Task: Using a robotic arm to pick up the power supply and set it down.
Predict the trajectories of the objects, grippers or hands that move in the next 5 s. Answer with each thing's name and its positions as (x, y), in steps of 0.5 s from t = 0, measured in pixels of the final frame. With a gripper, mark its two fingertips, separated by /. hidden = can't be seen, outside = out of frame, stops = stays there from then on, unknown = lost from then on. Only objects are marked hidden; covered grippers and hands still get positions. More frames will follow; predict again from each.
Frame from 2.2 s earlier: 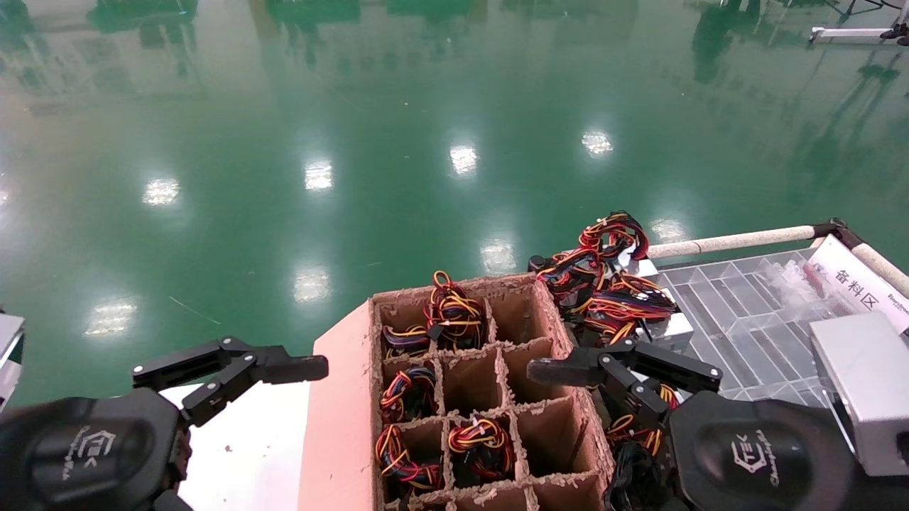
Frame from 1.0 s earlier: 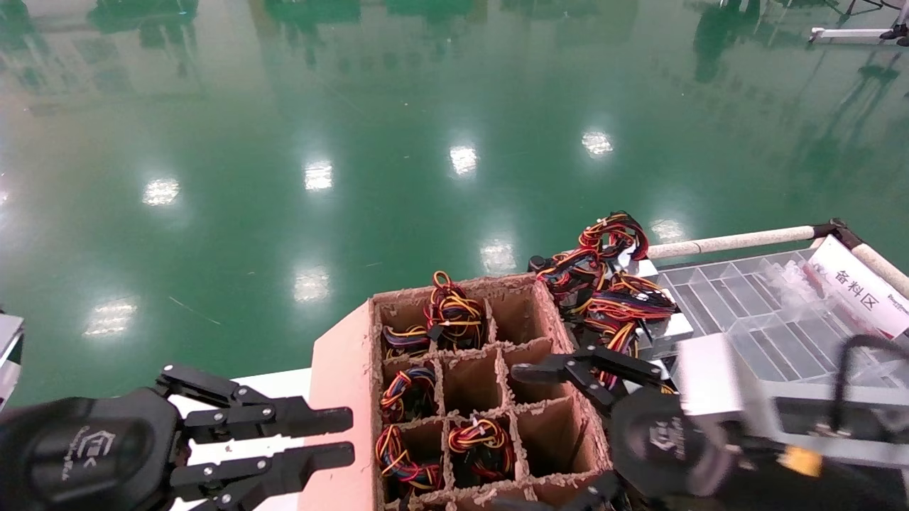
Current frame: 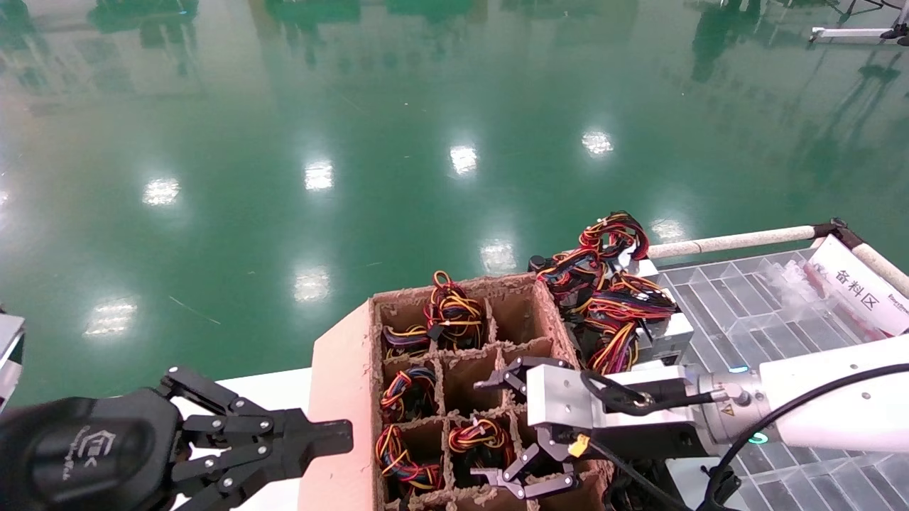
grey power supply with cable bundle: (481, 454) (481, 455) (481, 456) (479, 439) (481, 368) (551, 322) (661, 311) (745, 310) (722, 344) (716, 365) (717, 367)
robot's left gripper: (351, 436)/(350, 428) (350, 439)/(350, 425) (347, 463)/(347, 404) (333, 503)/(334, 378) outside/(324, 366) stops
robot's right gripper: (484, 471)/(483, 402) (481, 463)/(480, 420) (483, 455)/(483, 439) (482, 411)/(482, 403) (494, 296)/(495, 288) (577, 172)/(580, 163) (736, 158)/(739, 149) (776, 228)/(777, 220) (747, 272)/(748, 264) (738, 307)/(739, 300) (747, 302)/(749, 296)

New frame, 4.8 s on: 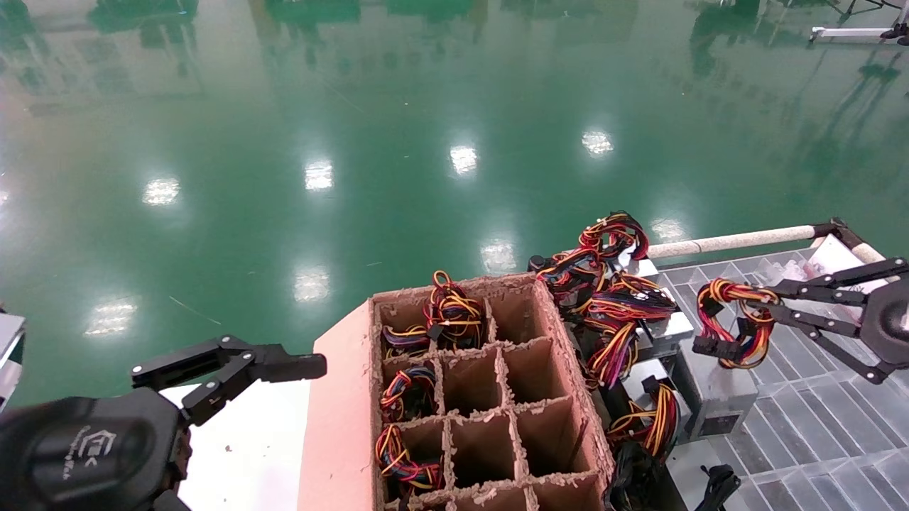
grey power supply with cable bundle: (721, 370) (711, 361) (710, 360) (716, 364) (727, 372) (746, 393) (754, 411) (729, 393) (716, 389) (711, 393) (705, 392)
robot's right gripper: (746, 309)/(748, 302) (742, 292)/(746, 286) (739, 294)/(743, 289) (760, 312)/(764, 306) (790, 331)/(795, 326) (823, 355)/(827, 350) (815, 367)/(820, 362) (769, 343)/(773, 338) (749, 341)/(753, 336) (742, 340)/(751, 328) (737, 321)/(764, 292)

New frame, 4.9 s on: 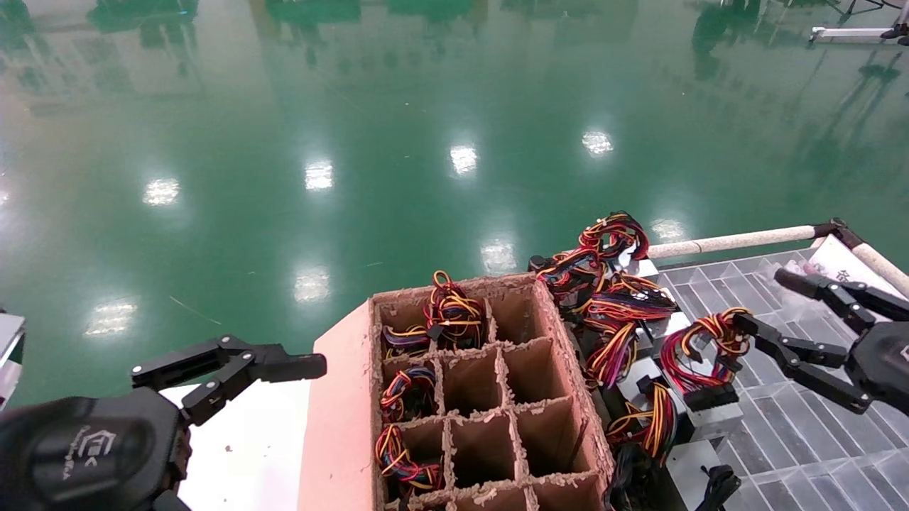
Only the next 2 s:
robot's right gripper: (737, 319)/(761, 294) (744, 349)/(783, 309) (768, 347)/(814, 308) (730, 341)/(769, 298) (665, 359)/(694, 303)

